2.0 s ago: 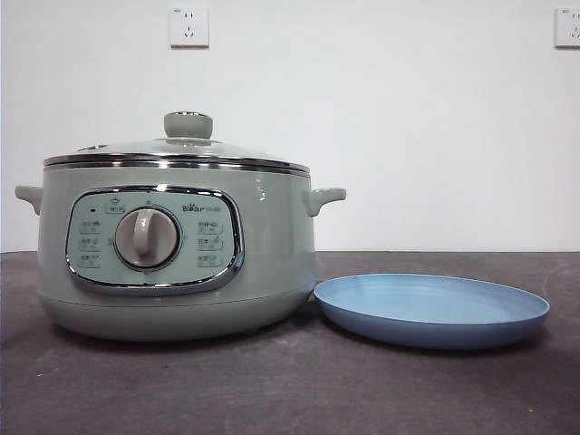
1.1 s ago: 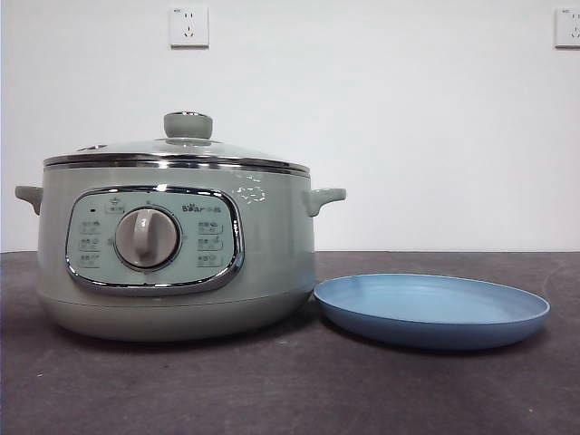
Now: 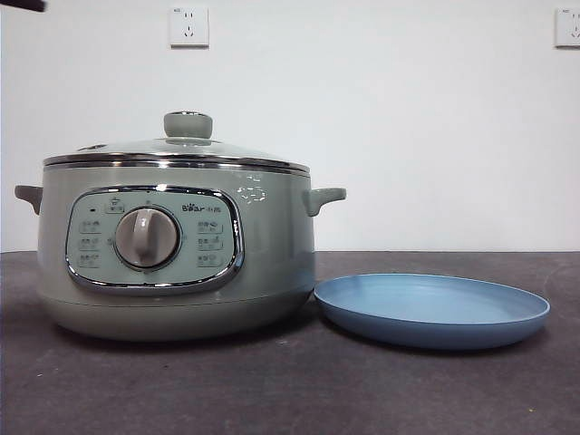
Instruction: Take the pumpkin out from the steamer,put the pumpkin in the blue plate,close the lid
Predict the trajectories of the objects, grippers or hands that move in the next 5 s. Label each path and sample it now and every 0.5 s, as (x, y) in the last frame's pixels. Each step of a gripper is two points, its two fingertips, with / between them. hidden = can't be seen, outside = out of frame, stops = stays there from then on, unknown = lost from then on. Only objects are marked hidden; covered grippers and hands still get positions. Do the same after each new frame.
glass lid with knob: (177, 150) (177, 150) (177, 150) (177, 150) (169, 124) (126, 47) (72, 0) hidden hidden hidden hidden
left gripper: (43, 8)/(47, 0) (130, 46)/(178, 17) (169, 123)/(219, 112) (171, 136)/(213, 132) (164, 107)/(203, 101) (147, 48)/(187, 39) outside outside outside outside outside
right gripper: outside outside outside outside outside (499, 6)/(522, 30) (327, 43)/(383, 92) (179, 111)/(256, 130) (138, 198)/(219, 206) (165, 206)/(232, 215) (323, 95)/(399, 85)

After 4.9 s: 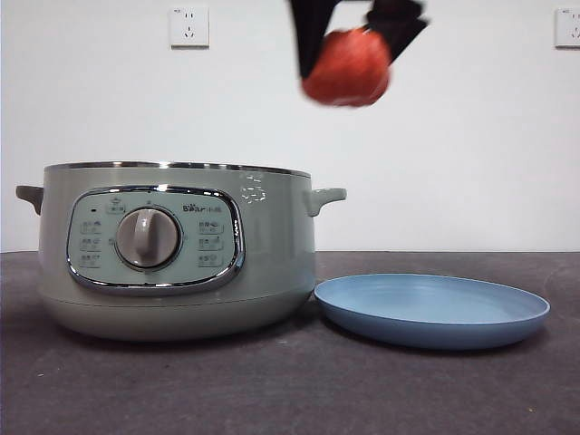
glass lid with knob: hidden hidden hidden (72, 0) (108, 38) (159, 113) (173, 142) (177, 150) stops
orange pumpkin: (346, 66) (443, 142) (446, 250) (446, 283) (451, 286) stops
left gripper: outside outside outside outside (113, 30)/(158, 24) (155, 92)/(195, 89) (168, 126)/(208, 123) (170, 126)/(219, 116) (156, 47)/(206, 27) (101, 46)/(123, 32) (68, 61)/(73, 53)
right gripper: (305, 80)/(378, 71) (393, 157)/(480, 142) (397, 264)/(479, 248) (395, 295)/(477, 280) (406, 207)/(491, 205) (442, 69)/(531, 85) (470, 29)/(562, 51) (479, 19)/(572, 42) (500, 13)/(539, 24) (529, 36)/(540, 44) (543, 52)/(547, 61)

